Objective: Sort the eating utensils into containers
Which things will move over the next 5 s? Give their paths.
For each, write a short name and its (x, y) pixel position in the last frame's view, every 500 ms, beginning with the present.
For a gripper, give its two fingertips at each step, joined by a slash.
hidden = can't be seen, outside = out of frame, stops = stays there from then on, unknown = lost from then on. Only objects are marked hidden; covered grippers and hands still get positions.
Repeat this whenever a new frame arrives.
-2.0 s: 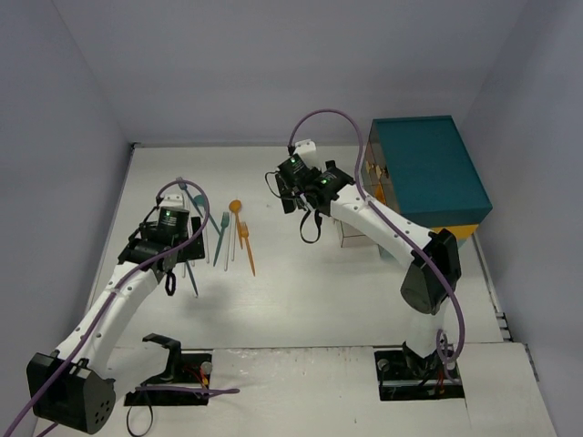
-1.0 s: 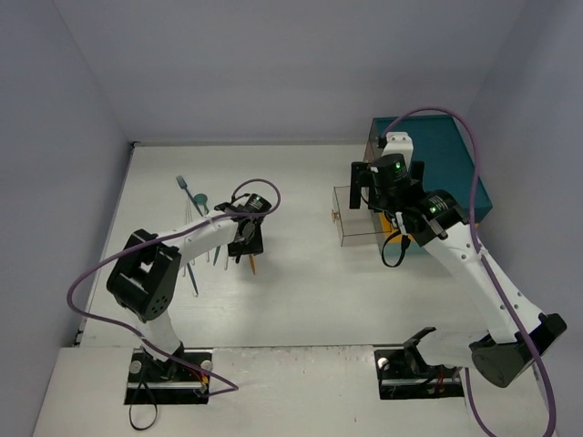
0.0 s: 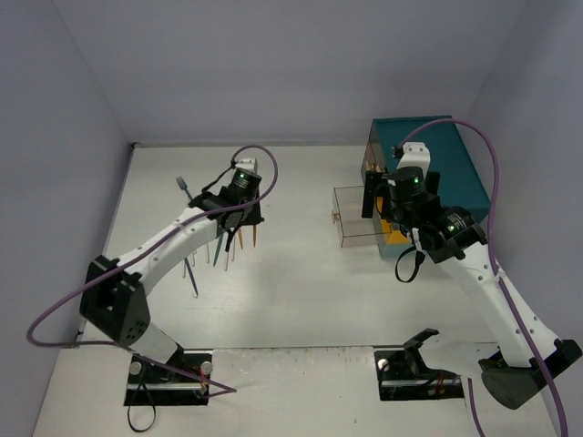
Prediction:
orange plastic fork: (255, 215) (271, 178) (286, 174) (295, 178) (312, 182) (362, 182) hidden (353, 202) (350, 216) (349, 223) (349, 223)
robot's left gripper: (254, 216)/(257, 216) (273, 183)/(276, 183) (290, 182)/(293, 181) (296, 185)/(299, 185) (277, 191)/(302, 188) (216, 201)/(247, 196) (198, 226)/(229, 220) (196, 230)/(227, 225) (195, 233)/(226, 227) (188, 246)/(218, 238) (189, 267)/(206, 261)
robot's right gripper: (369, 200)/(411, 200) (327, 204)/(358, 198) (286, 211)/(310, 202) (292, 198)/(298, 196) (308, 202)/(311, 201) (354, 200)/(356, 200) (352, 215)/(355, 216) (338, 218)/(340, 219) (338, 218)/(353, 225) (340, 199)/(362, 206) (340, 197)/(365, 199)

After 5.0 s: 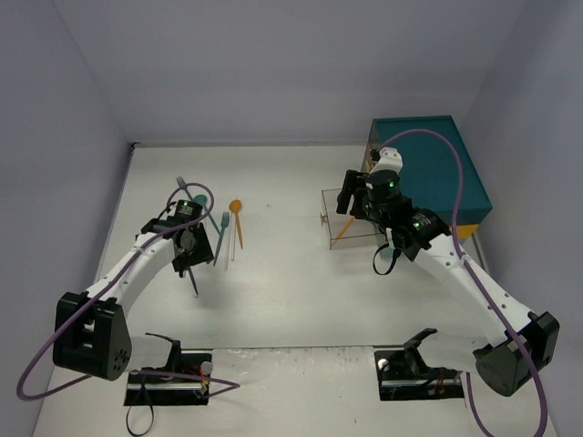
teal plastic fork: (221, 237) (221, 237) (221, 235) (220, 227) (267, 207) (294, 206) (301, 213) (322, 208) (347, 202) (354, 216) (356, 226)
robot's left gripper: (189, 267)/(206, 261) (209, 239)/(217, 238) (218, 240)/(223, 240) (219, 229)/(222, 229) (265, 207)/(268, 208) (295, 212)/(298, 214) (303, 219)/(305, 220) (304, 219)/(309, 222) (245, 213)/(271, 217) (191, 225)/(219, 220) (181, 229)/(207, 220)
robot's right gripper: (340, 197)/(365, 199) (339, 202)/(365, 202) (338, 205)/(365, 204) (332, 204)/(358, 203) (309, 190)/(334, 187) (304, 188)/(326, 185) (311, 185)/(320, 184) (317, 189)/(319, 189) (369, 173)/(371, 173) (366, 193)/(369, 194) (362, 191)/(383, 195)

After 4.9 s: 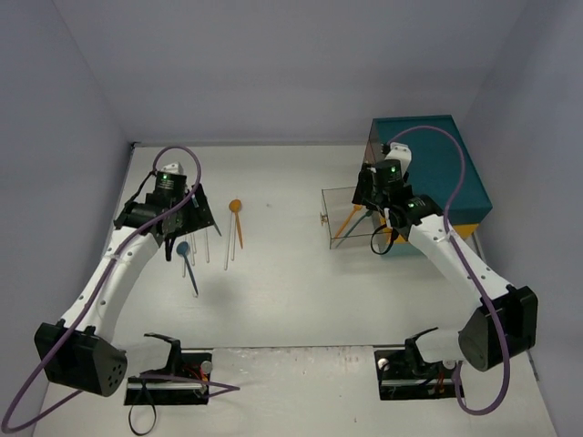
blue plastic fork: hidden (189, 195) (189, 195) (189, 195) (189, 195) (188, 174) (258, 184) (301, 200) (307, 211) (314, 210) (342, 202)
robot's left gripper: (182, 230)/(209, 221) (171, 211)/(189, 201) (186, 205)/(191, 202) (190, 204)/(195, 201) (191, 203)/(193, 201) (190, 181)/(192, 179) (258, 175)/(261, 175) (296, 208)/(299, 209) (303, 217)/(305, 219) (303, 218)/(305, 220) (262, 210)/(285, 217)
robot's right gripper: (360, 193)/(380, 197) (368, 183)/(392, 187) (365, 186)/(390, 190) (362, 189)/(388, 192) (360, 191)/(387, 192) (354, 193)/(380, 194) (332, 183)/(357, 179) (313, 181)/(337, 174) (316, 180)/(328, 176) (319, 184)/(321, 184) (352, 177)/(355, 177)

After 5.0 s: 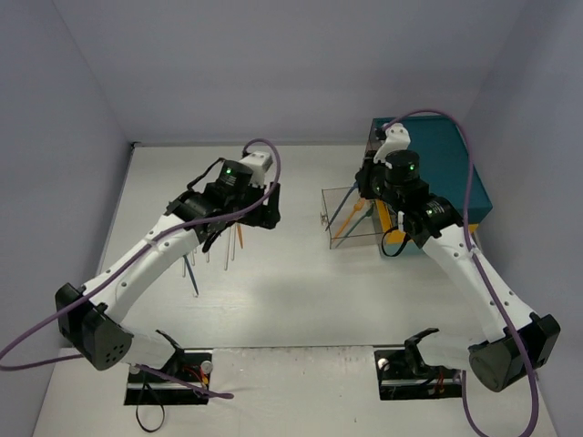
blue plastic fork: (344, 201) (352, 211) (351, 225) hidden hidden hidden hidden hidden hidden hidden hidden
clear drawer with gold knob: (351, 218) (351, 218) (351, 218) (351, 218) (359, 215) (385, 214) (401, 213) stops
robot's left gripper: (255, 211)/(278, 217) (174, 235)/(202, 231) (169, 246)/(197, 243) stops
robot's right gripper: (356, 176)/(358, 176) (367, 183)/(371, 183) (333, 190)/(359, 188) (289, 224)/(314, 217) (299, 221)/(325, 214) (341, 209)/(369, 206) (355, 211)/(385, 209) (337, 186)/(370, 180) (335, 175)/(365, 166) (341, 173)/(370, 166) (340, 178)/(368, 170)

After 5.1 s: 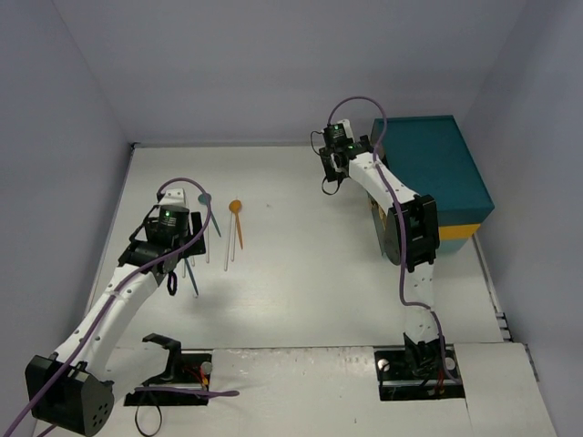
clear drawer with gold knob: hidden hidden hidden (366, 169) (361, 169) (360, 169) (360, 169) (359, 169) (354, 170) (348, 171) (346, 171)
robot's left gripper: (167, 245)/(195, 241) (167, 245)/(195, 241) (167, 245)/(195, 241) (167, 245)/(196, 241) (167, 244)/(196, 241) (168, 244)/(196, 241) (168, 245)/(196, 241) (168, 245)/(196, 241) (168, 245)/(196, 241) (169, 245)/(197, 241) (170, 258)/(195, 252)
robot's right gripper: (341, 176)/(369, 168) (347, 170)/(375, 161) (343, 173)/(371, 164) (323, 175)/(351, 165) (308, 176)/(337, 166) (305, 178)/(333, 166) (315, 174)/(345, 164) (312, 180)/(341, 171) (304, 183)/(333, 173) (298, 185)/(327, 174) (299, 163)/(332, 153)

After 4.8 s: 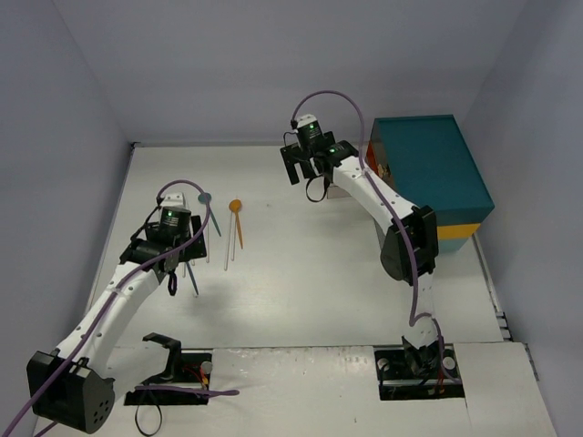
blue plastic spoon: (188, 265) (188, 265) (188, 265) (189, 263) (194, 221) (242, 188) (264, 184) (268, 183) (275, 178) (328, 160) (343, 165)
robot's left gripper: (168, 252)/(196, 247) (180, 278)/(197, 272) (188, 279)/(198, 274) (192, 271)/(194, 270) (194, 235)/(197, 233) (242, 204)/(245, 205) (262, 201)/(265, 202) (267, 199)/(270, 199) (257, 197)/(269, 198) (205, 221)/(230, 217) (192, 241)/(218, 236)
robot's right gripper: (296, 178)/(326, 167) (317, 155)/(353, 145) (330, 179)/(367, 169) (336, 185)/(372, 174) (310, 191)/(342, 180) (269, 193)/(294, 184) (262, 181)/(280, 176) (262, 179)/(269, 177) (268, 176)/(270, 175) (340, 142)/(343, 143) (347, 154)/(349, 155)

